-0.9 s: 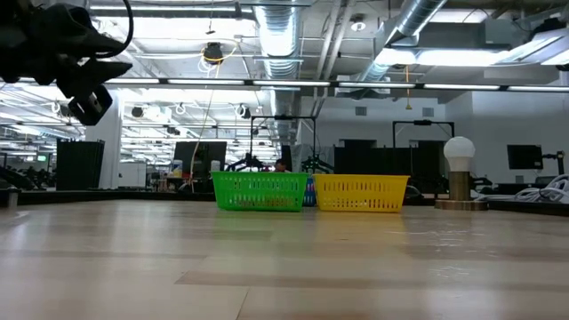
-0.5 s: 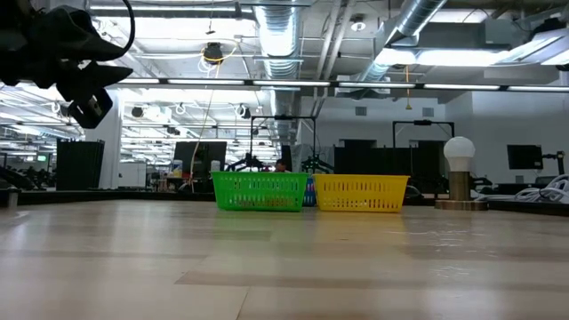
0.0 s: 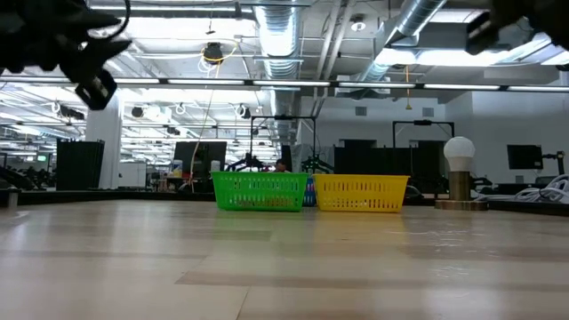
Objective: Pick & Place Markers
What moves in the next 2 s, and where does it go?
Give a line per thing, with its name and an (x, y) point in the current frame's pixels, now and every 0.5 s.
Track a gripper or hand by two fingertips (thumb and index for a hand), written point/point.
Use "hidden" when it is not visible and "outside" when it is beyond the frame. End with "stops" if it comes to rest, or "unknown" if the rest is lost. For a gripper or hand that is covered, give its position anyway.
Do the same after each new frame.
passerby's hand: outside outside (18, 128)/(21, 138) (89, 129)/(93, 138) (145, 135)/(148, 145)
robot's left gripper: (130, 43)/(119, 25) (124, 5)/outside (125, 7)/outside (125, 6)/outside outside
robot's right gripper: outside outside/(497, 8) (526, 43)/(501, 64) stops

